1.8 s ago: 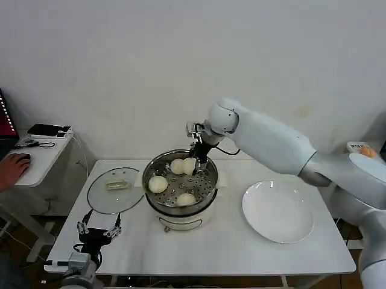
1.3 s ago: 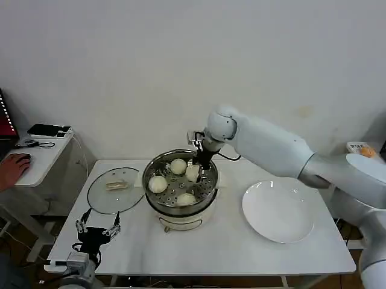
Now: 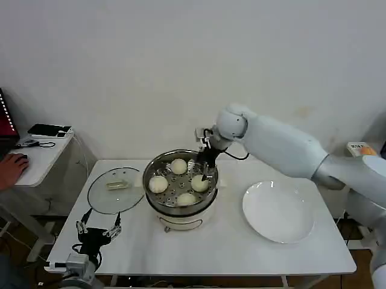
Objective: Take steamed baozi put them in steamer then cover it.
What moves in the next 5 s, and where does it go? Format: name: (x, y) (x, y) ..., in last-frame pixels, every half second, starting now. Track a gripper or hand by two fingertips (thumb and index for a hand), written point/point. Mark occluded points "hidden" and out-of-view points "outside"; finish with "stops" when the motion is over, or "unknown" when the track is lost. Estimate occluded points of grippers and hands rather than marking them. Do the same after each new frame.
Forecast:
robot's left gripper: (95, 206)/(120, 209) (97, 206)/(122, 209) (99, 206)/(124, 210) (98, 206)/(123, 209) (99, 205)/(124, 208) (97, 205)/(122, 208) (94, 204)/(119, 208) (98, 193)/(118, 203) (107, 183)/(117, 195) (108, 177)/(115, 190) (106, 172)/(113, 185)
robot's right gripper: (199, 181)/(195, 163) (203, 153)/(204, 134) (229, 129)/(239, 110) (255, 127)/(272, 114) (277, 155)/(297, 150) (280, 195)/(300, 194) (279, 204)/(300, 204) (276, 201)/(297, 200) (278, 204)/(301, 204) (281, 210)/(303, 210) (285, 210)/(308, 211)

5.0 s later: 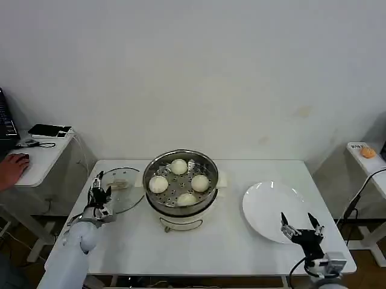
glass lid with white handle: (116, 190) (116, 190) (116, 190) (116, 190) (116, 190) (116, 190) (116, 189) (108, 185) (105, 176) (109, 161) (134, 162)
robot's left gripper: (106, 172)/(113, 185) (108, 171)/(115, 184) (108, 169)/(115, 182) (111, 169)/(118, 181) (115, 173)/(115, 174) (117, 176)/(117, 176) (115, 175)/(115, 175) (107, 170)/(107, 170) (101, 161)/(101, 161) (110, 143)/(110, 143) (134, 142)/(134, 142)
robot's right gripper: (285, 210)/(308, 211) (287, 210)/(310, 211) (288, 210)/(311, 212) (290, 210)/(312, 212) (290, 211)/(312, 213) (290, 213)/(312, 215) (290, 213)/(312, 215) (290, 213)/(312, 215) (288, 212)/(310, 214) (285, 207)/(307, 208) (279, 202)/(301, 203)

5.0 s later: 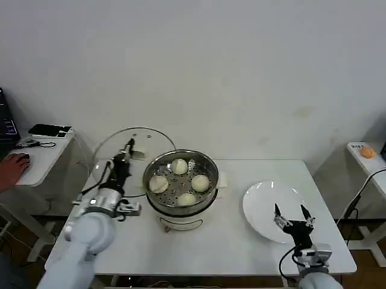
glass lid with white handle: (134, 162) (165, 167) (175, 170) (179, 174) (180, 176) (180, 177) stops
robot's left gripper: (134, 142)/(134, 142) (166, 148)/(166, 148) (175, 150)/(175, 150) (179, 153)/(179, 153) (180, 154)/(180, 154) (182, 156)/(182, 156) (184, 159)/(184, 159) (185, 160)/(185, 160) (184, 161)/(184, 161) (184, 152)/(186, 167) (180, 149)/(184, 164)
robot's right gripper: (279, 202)/(301, 203) (277, 198)/(299, 199) (272, 194)/(293, 194) (267, 191)/(288, 191) (264, 191)/(285, 191) stops

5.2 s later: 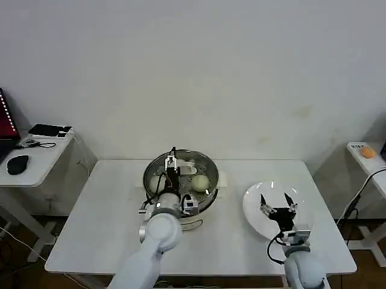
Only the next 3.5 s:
human hand: outside outside outside (0, 160)/(8, 156) (6, 156)/(20, 152) stops
robot's left gripper: (178, 149)/(183, 165) (176, 152)/(181, 168) (168, 156)/(174, 172) (155, 157)/(166, 173) (115, 176)/(137, 186) (103, 209)/(127, 215) (102, 216)/(125, 220) (102, 215)/(126, 219)
robot's right gripper: (264, 192)/(284, 191) (264, 192)/(284, 192) (263, 193)/(283, 192) (262, 193)/(282, 192) (265, 192)/(285, 190) (260, 197)/(280, 196) (256, 202)/(276, 201) (255, 206)/(275, 205)

